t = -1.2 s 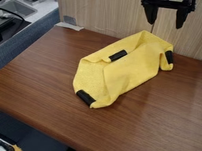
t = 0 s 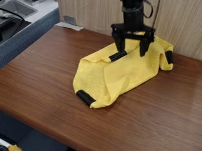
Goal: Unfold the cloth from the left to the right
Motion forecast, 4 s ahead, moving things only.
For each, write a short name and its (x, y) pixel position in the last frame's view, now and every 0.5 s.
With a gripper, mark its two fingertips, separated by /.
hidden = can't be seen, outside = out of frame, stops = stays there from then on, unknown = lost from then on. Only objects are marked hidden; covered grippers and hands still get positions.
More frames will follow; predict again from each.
yellow cloth with black tape: (121, 68) (121, 68) (121, 68) (122, 68) (122, 67) (124, 74) (127, 80) (127, 84) (126, 85)
black robot gripper: (121, 53)/(142, 56) (116, 59)/(134, 62) (115, 62)/(130, 64) (122, 58)/(132, 60) (130, 55)/(135, 56) (140, 76)/(145, 78) (150, 97)/(156, 100) (149, 103)/(161, 110) (139, 100)/(162, 114)

